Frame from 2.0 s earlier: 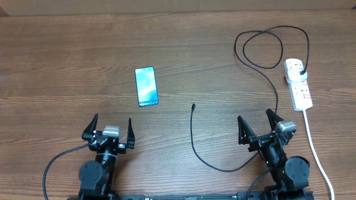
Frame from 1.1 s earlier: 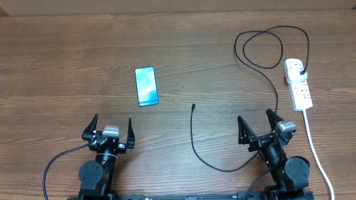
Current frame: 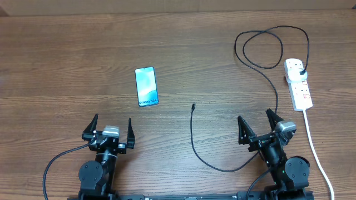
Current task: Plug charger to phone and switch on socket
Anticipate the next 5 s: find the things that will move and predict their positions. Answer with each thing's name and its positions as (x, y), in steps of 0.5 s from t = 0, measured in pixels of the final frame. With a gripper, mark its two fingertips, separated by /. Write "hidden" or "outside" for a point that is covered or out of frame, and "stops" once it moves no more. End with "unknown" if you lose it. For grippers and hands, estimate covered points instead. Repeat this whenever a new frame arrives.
robot's left gripper: (98, 116)/(129, 120) (98, 116)/(129, 120) (97, 115)/(128, 118) (74, 108)/(114, 111) (63, 62)/(109, 68) (113, 59)/(146, 62) (143, 69)/(143, 69) (132, 84)/(158, 82) (135, 89)/(160, 87) (137, 88)/(161, 86) (136, 92)/(160, 90)

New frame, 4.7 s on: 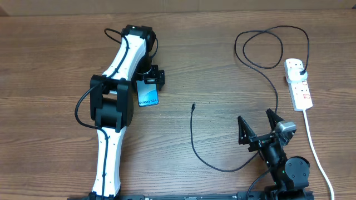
blue-screen Galaxy smartphone: (147, 87) (147, 87) (147, 87) (147, 87) (147, 87) (147, 87) (146, 86) (146, 86) (150, 86) (165, 88) (178, 92)
robot's left gripper: (136, 91)/(160, 89) (136, 92)/(160, 90) (136, 89)/(160, 87) (136, 90)/(160, 88) (136, 91)/(159, 89) (136, 91)/(158, 89) (136, 91)/(158, 89) (137, 90)/(155, 88) (138, 89)/(155, 88) (167, 92)/(179, 86) (175, 96)/(184, 89)

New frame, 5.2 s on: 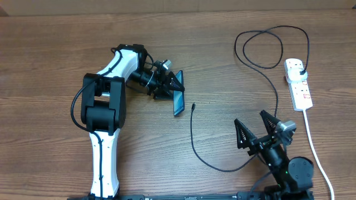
blue-screen Galaxy smartphone: (179, 93) (181, 91) (182, 92) (184, 93) (184, 94) (184, 94) (186, 87) (179, 77) (171, 61) (172, 55) (173, 48)
robot's left gripper: (176, 96)/(184, 89) (178, 94)/(185, 87) (182, 95)/(189, 88) (184, 96)/(191, 89) (184, 96)/(191, 89) (182, 96)/(190, 90) (182, 92)/(188, 86) (184, 79)/(184, 73) (181, 57)/(182, 57) (179, 53)/(179, 54) (177, 48)/(177, 51)
robot's right gripper: (237, 120)/(261, 112) (243, 100)/(270, 99) (201, 94)/(217, 95) (182, 104)/(200, 105) (175, 104)/(189, 104) (184, 101)/(187, 101) (188, 98)/(188, 98) (183, 85)/(183, 85) (174, 72)/(174, 72) (179, 67)/(179, 67) (178, 63)/(178, 63)

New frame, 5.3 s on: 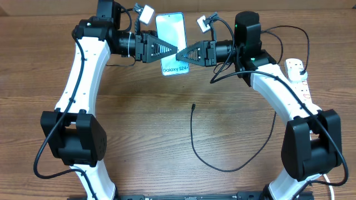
blue-screen Galaxy smartphone: (172, 44) (172, 43) (171, 43) (169, 44) (169, 44) (169, 47) (161, 62) (160, 82) (163, 97) (162, 98) (160, 99)
robot's left gripper: (176, 45)/(176, 48) (176, 41)/(176, 42) (176, 39)/(176, 40) (175, 39)/(175, 39) (175, 41)/(175, 41) (175, 42)/(175, 42) (170, 60)/(171, 60) (165, 86)/(166, 86) (163, 97)/(163, 97) (162, 97)/(162, 97) (160, 96)/(160, 96)
robot's right gripper: (178, 56)/(178, 56) (178, 57)/(178, 57) (176, 58)/(176, 58) (173, 59)/(173, 59) (172, 59)/(172, 59) (172, 60)/(172, 60) (171, 65)/(177, 69) (204, 91)/(227, 99) (202, 104)/(224, 108) (199, 121)/(204, 121) (194, 119)/(201, 118)

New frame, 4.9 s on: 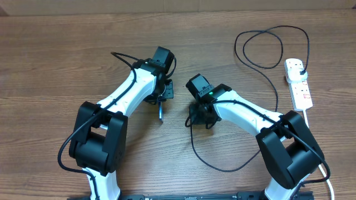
robot's right gripper: (197, 120)/(202, 119) (191, 117)/(201, 116) (215, 124)/(220, 124) (193, 112)/(202, 111) (189, 121)/(202, 119) (209, 124)/(225, 123) (213, 114)/(229, 116) (215, 115)/(223, 116) (214, 112)/(218, 113) (215, 113)/(217, 113) (217, 114)/(217, 114)

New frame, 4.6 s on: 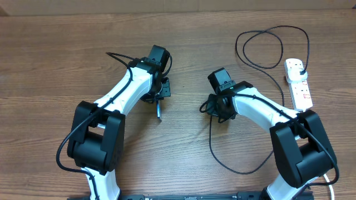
blue-screen Galaxy smartphone: (159, 99) (161, 99) (171, 92) (167, 60) (171, 40) (172, 40) (170, 43) (162, 46) (161, 48) (161, 50) (168, 53)
black charger cable plug: hidden hidden hidden (196, 94) (187, 95) (179, 90) (173, 83) (173, 83) (171, 85) (169, 88) (169, 88)
robot's left gripper: (159, 96)/(159, 96) (159, 96)/(159, 96) (171, 92)/(171, 92) (168, 48)/(168, 48) (177, 33)/(177, 33) (176, 35)/(176, 35) (176, 39)/(176, 39) (164, 41)/(164, 41) (164, 43)/(164, 43) (167, 45)/(167, 45) (172, 47)/(173, 47)
robot's right gripper: (214, 113)/(218, 114) (217, 114)/(217, 114) (217, 113)/(217, 113) (202, 101)/(202, 101) (186, 106)/(186, 106) (182, 88)/(182, 88) (174, 90)/(174, 90) (174, 92)/(174, 92) (174, 92)/(174, 92) (170, 96)/(170, 96) (170, 96)/(170, 96)

